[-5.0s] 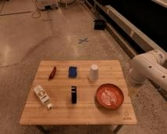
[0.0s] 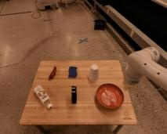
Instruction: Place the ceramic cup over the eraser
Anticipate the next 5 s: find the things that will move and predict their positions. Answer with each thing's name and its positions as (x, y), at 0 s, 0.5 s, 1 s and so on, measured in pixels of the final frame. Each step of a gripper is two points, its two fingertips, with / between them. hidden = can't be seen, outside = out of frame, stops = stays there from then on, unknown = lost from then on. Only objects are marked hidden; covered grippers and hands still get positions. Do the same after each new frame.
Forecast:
robot's right gripper: (124, 90)/(122, 80) (124, 88)/(122, 79) (124, 89)/(122, 79) (123, 88)/(121, 79) (123, 88)/(121, 79) (123, 88)/(120, 79) (121, 87)/(119, 77) stops

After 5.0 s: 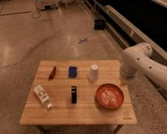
robot's right gripper: (120, 86)/(118, 77) (120, 85)/(117, 75) (120, 85)/(117, 75) (119, 84)/(116, 75) (119, 85)/(116, 75) (119, 85)/(116, 76) (119, 85)/(116, 75) (118, 84)/(115, 75) (117, 83)/(114, 74) (116, 81)/(113, 72) (117, 82)/(113, 73)

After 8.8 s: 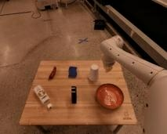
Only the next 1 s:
robot's right gripper: (106, 73)/(102, 66) (106, 73)/(102, 66) (106, 76)/(99, 64)

